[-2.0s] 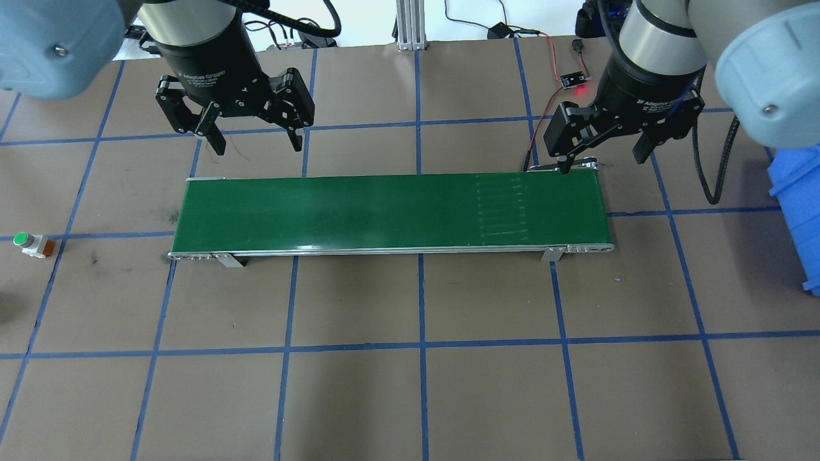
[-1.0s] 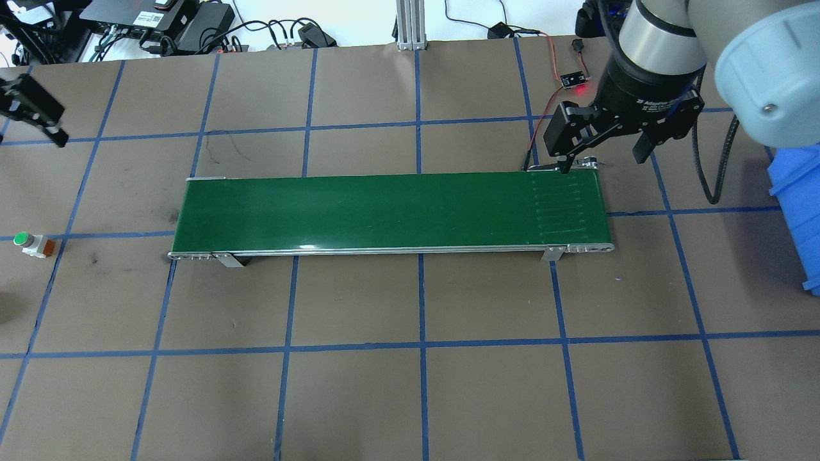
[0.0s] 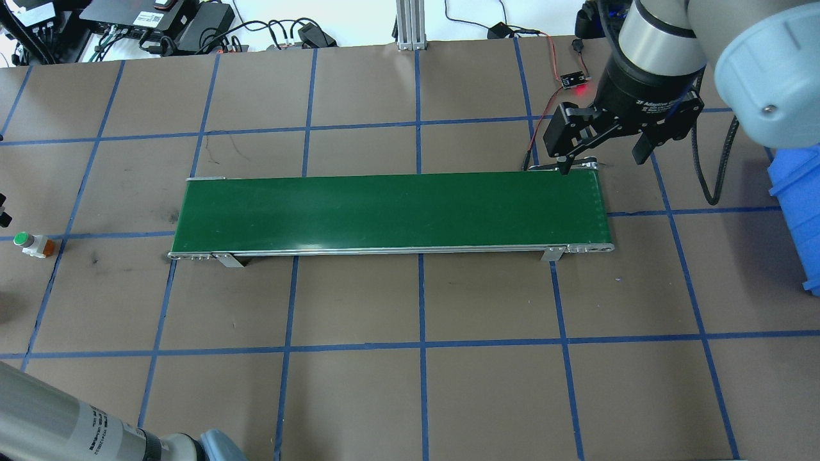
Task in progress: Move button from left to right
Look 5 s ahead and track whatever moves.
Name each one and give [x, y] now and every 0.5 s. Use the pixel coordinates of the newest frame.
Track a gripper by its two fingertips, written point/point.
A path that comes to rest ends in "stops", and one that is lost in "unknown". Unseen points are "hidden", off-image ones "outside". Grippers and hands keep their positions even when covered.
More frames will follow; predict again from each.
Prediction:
green push button with white base: [33, 245] [33, 245] [33, 245] [33, 245] [32, 244] [28, 230] [57, 185] [156, 154] [231, 164] [246, 184] [233, 189]
robot's left gripper: outside/[3, 223] outside/[36, 222] outside/[41, 228] [14, 242]/[44, 242] [26, 246]/[26, 246] [19, 241]/[19, 241] [31, 185]/[31, 185] [169, 152]/[169, 152] [237, 162]/[237, 162] [250, 187]/[250, 187] [235, 191]/[235, 191]

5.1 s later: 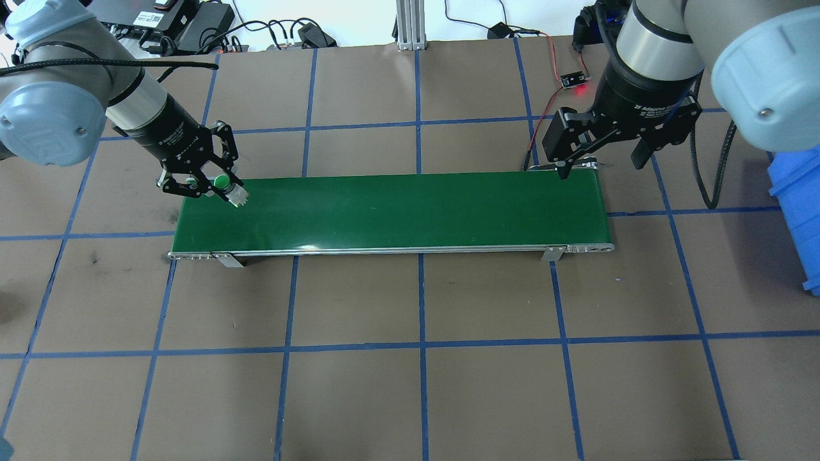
green push button with white base: [231, 190] [211, 195] [212, 197] [222, 206] [229, 209] [248, 211] [275, 210] [303, 209] [332, 208] [359, 208] [386, 207]
robot's left gripper: [233, 191]/[233, 191] [215, 197]/[215, 197] [216, 197]/[216, 197] [226, 207]/[226, 205] [209, 228]/[227, 186] [201, 226]/[221, 184] [197, 223]/[221, 181] [147, 199]/[197, 172] [152, 162]/[218, 145] [166, 157]/[242, 144] [200, 163]/[273, 146]
robot's right gripper: [563, 172]/[633, 164] [563, 172]/[633, 164] [563, 172]/[633, 164] [563, 172]/[633, 164] [563, 172]/[633, 164] [563, 172]/[633, 164] [558, 182]/[625, 174] [531, 183]/[586, 177] [524, 194]/[574, 189] [518, 202]/[568, 199] [510, 187]/[556, 197]

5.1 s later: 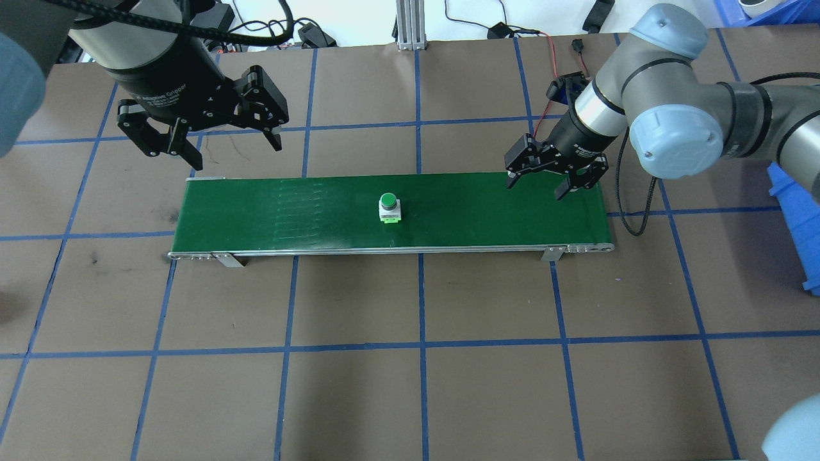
green push button with white base: [389, 207] [413, 207] [441, 206] [466, 206] [491, 205] [518, 204] [545, 202] [584, 182] [629, 151] hidden hidden
robot's right gripper: [510, 184]/[555, 196] [510, 181]/[555, 194] [510, 181]/[555, 194] [502, 176]/[547, 193] [493, 176]/[537, 192] [503, 194]/[539, 202] [536, 212]/[538, 212] [572, 187]/[573, 187] [664, 151]/[666, 150] [810, 149]/[812, 147] outside

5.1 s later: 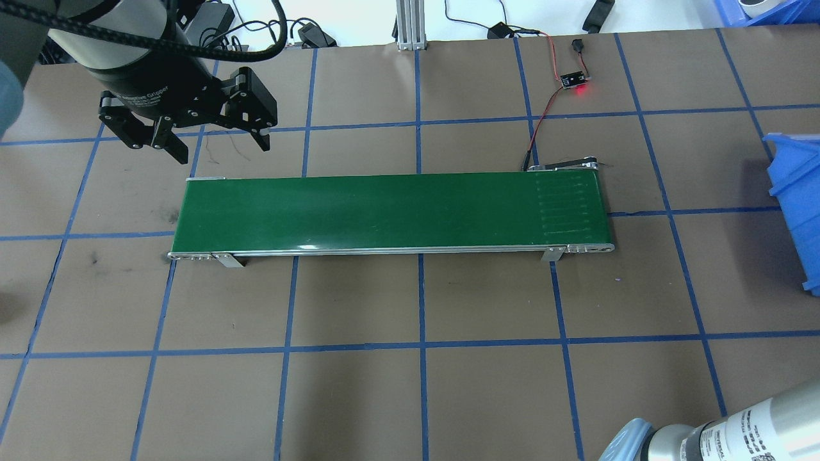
robot's right gripper: outside outside outside outside outside [818, 173]/outside [683, 155]/[749, 136] [583, 156]/[655, 148] [567, 155]/[639, 149] stops

